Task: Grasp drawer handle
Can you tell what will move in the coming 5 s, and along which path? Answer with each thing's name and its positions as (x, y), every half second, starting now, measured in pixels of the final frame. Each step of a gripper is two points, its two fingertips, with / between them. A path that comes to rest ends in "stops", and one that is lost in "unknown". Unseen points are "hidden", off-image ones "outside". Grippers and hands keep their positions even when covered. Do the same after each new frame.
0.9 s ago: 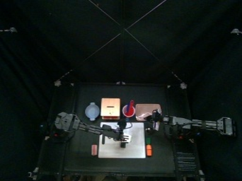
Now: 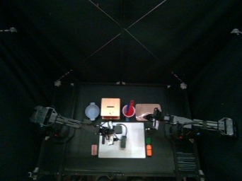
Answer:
left gripper: (119, 132)/(117, 140) (108, 131)/(106, 139) (104, 128)/(102, 136) (104, 125)/(103, 134) (105, 122)/(104, 131) (107, 119)/(108, 126) (106, 119)/(110, 124) (106, 120)/(112, 123) (107, 119)/(113, 121) stops
right gripper: (144, 117)/(144, 118) (143, 116)/(143, 117) (143, 116)/(143, 117) (137, 115)/(137, 116) (131, 114)/(131, 115) (118, 112)/(118, 113) (111, 109)/(111, 110) (107, 108)/(107, 109) stops

